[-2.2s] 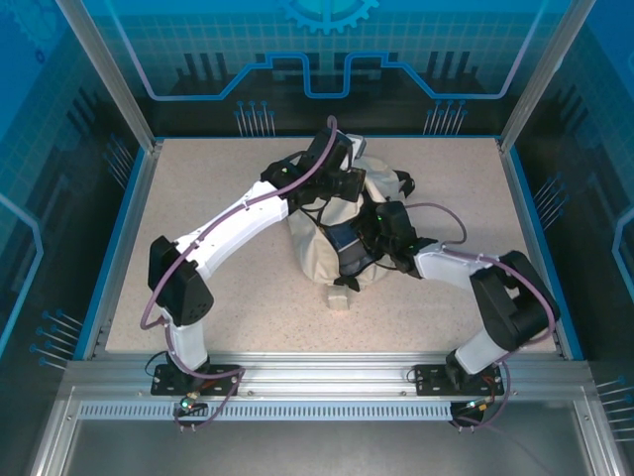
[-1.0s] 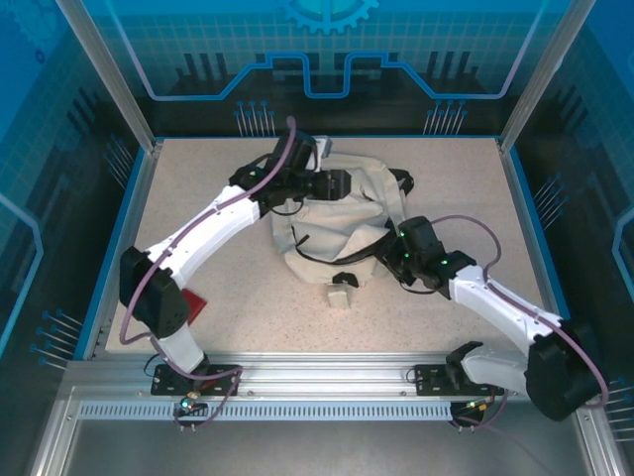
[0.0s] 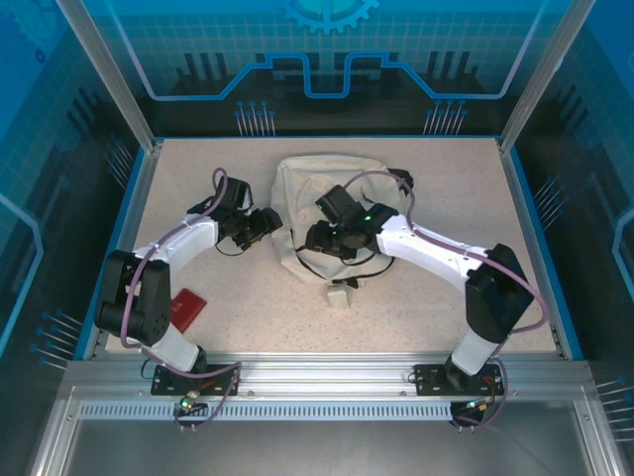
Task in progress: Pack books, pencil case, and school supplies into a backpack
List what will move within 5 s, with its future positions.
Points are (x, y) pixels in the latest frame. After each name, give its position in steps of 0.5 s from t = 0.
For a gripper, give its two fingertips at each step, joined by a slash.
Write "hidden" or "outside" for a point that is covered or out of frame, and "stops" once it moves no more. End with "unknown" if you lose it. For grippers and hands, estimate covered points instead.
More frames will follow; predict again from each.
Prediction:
robot's left gripper: (262, 233)/(280, 223) (253, 237)/(272, 224) (253, 236)/(272, 224) (253, 236)/(272, 223) (267, 233)/(284, 220) (287, 231)/(302, 220) (292, 235)/(296, 232) (291, 232)/(292, 232) (283, 222)/(284, 222) (285, 217)/(286, 217) (287, 216)/(288, 216)
robot's right gripper: (314, 241)/(330, 246) (297, 245)/(310, 254) (294, 237)/(301, 243) (297, 241)/(301, 244) (304, 234)/(304, 234) (300, 240)/(300, 240) (298, 243)/(298, 243) (302, 249)/(302, 249) (327, 267)/(327, 267) (308, 249)/(325, 253) (292, 235)/(308, 244)

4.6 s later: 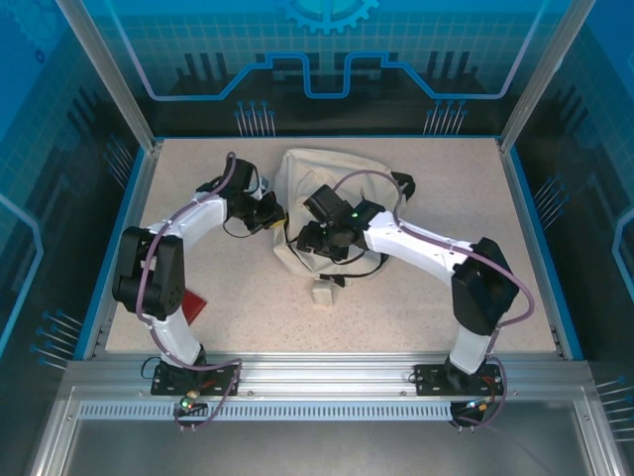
robot's left gripper: (286, 216)/(286, 216) (288, 216)/(288, 216) (288, 216)/(288, 216) (288, 216)/(288, 216) (288, 216)/(288, 216) (288, 216)/(288, 216) (288, 217)/(288, 217) (286, 217)/(287, 216) (285, 219)/(286, 218) (283, 220)/(286, 218) (280, 241)/(294, 234)
robot's right gripper: (305, 243)/(323, 249) (292, 234)/(306, 242) (285, 230)/(300, 238) (294, 237)/(303, 241) (292, 236)/(303, 241) (292, 236)/(298, 239) (294, 227)/(294, 227) (298, 229)/(298, 229) (310, 241)/(310, 241) (310, 249)/(310, 249) (303, 244)/(316, 250)

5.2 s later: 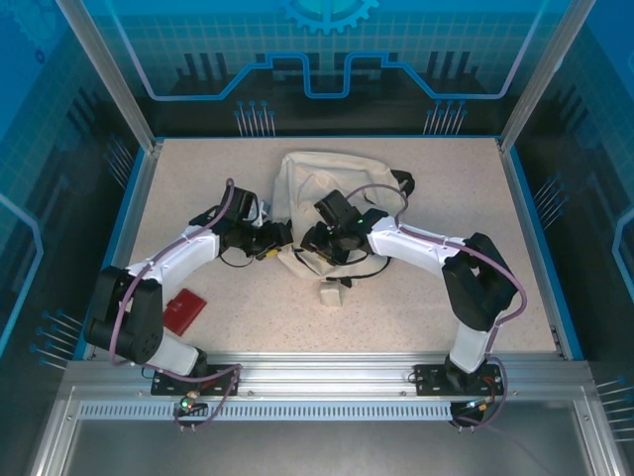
robot's left gripper: (282, 245)/(294, 238) (284, 257)/(288, 254) (284, 261)/(287, 259) (278, 246)/(290, 239) (285, 237)/(295, 231) (287, 235)/(288, 235) stops
robot's right gripper: (307, 245)/(320, 253) (298, 249)/(307, 257) (297, 241)/(297, 241) (296, 237)/(296, 237) (298, 242)/(298, 242) (300, 246)/(300, 246) (317, 262)/(317, 262) (304, 243)/(320, 253) (296, 244)/(308, 255) (304, 243)/(304, 243) (309, 248)/(309, 248)

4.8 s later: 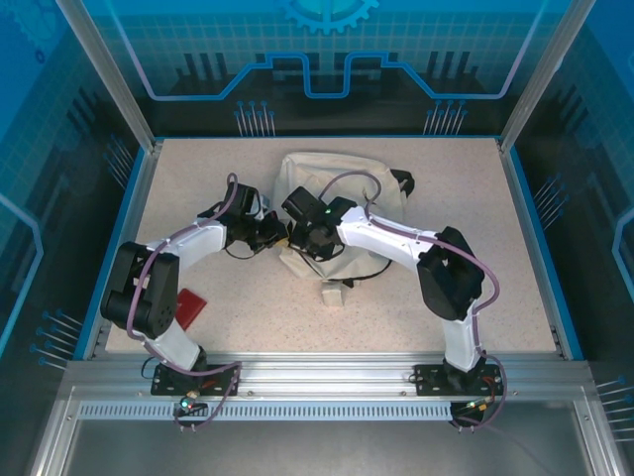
robot's left gripper: (288, 233)/(289, 232) (289, 234)/(290, 233) (291, 230)/(292, 230) (289, 223)/(290, 223) (288, 222)/(289, 222) (290, 222)/(290, 221) (288, 222)/(288, 221) (282, 223)/(287, 219) (278, 205)/(294, 199) (314, 185)/(327, 181) (282, 212)/(297, 207)
robot's right gripper: (306, 246)/(306, 246) (314, 254)/(314, 254) (311, 249)/(311, 249) (294, 223)/(294, 223) (301, 221)/(301, 221) (315, 234)/(315, 234) (298, 215)/(298, 215) (291, 213)/(309, 218) (368, 256)/(392, 268) (355, 253)/(374, 266) (347, 218)/(366, 226)

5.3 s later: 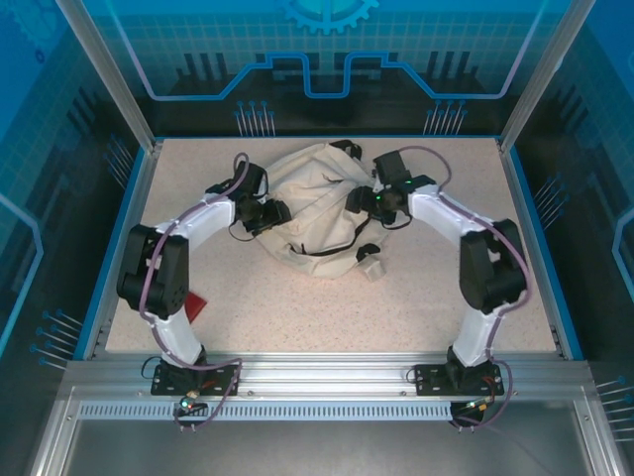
robot's left gripper: (272, 223)/(289, 217) (305, 221)/(321, 220) (336, 229)/(351, 231) (339, 241)/(356, 261) (356, 227)/(377, 244) (359, 231)/(361, 232) (339, 197)/(339, 197) (336, 195)/(337, 195) (339, 201)/(340, 201) (340, 214)/(358, 215) (280, 233)/(302, 225)
robot's right gripper: (353, 205)/(374, 213) (381, 242)/(393, 253) (380, 244)/(389, 253) (375, 224)/(388, 238) (410, 232)/(423, 251) (412, 233)/(425, 252) (378, 242)/(392, 256) (358, 227)/(367, 235) (367, 235)/(367, 235) (369, 238)/(378, 246) (336, 230)/(353, 234)

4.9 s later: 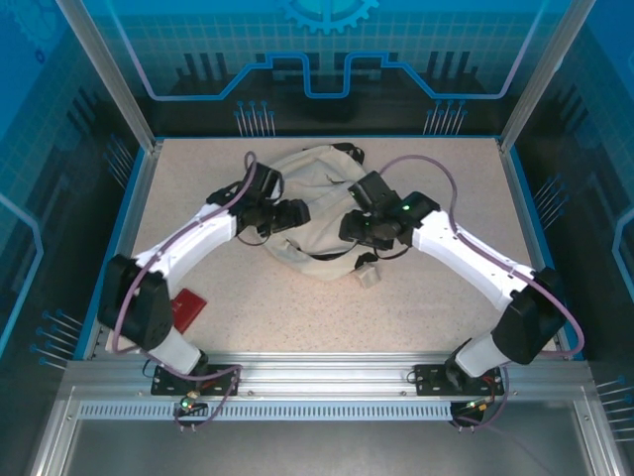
robot's left gripper: (284, 222)/(307, 215) (286, 259)/(302, 246) (296, 262)/(304, 254) (288, 259)/(300, 247) (288, 263)/(292, 260) (291, 265)/(292, 264) (290, 266)/(292, 264) (291, 266)/(292, 264) (290, 266)/(292, 264) (285, 258)/(294, 249) (292, 259)/(301, 248)
robot's right gripper: (349, 229)/(369, 236) (309, 264)/(314, 265) (308, 275)/(313, 276) (305, 260)/(313, 261) (299, 251)/(308, 251) (298, 255)/(307, 255) (306, 257)/(314, 256) (305, 258)/(314, 257) (309, 258)/(309, 258) (315, 249)/(315, 249) (314, 250)/(314, 250)

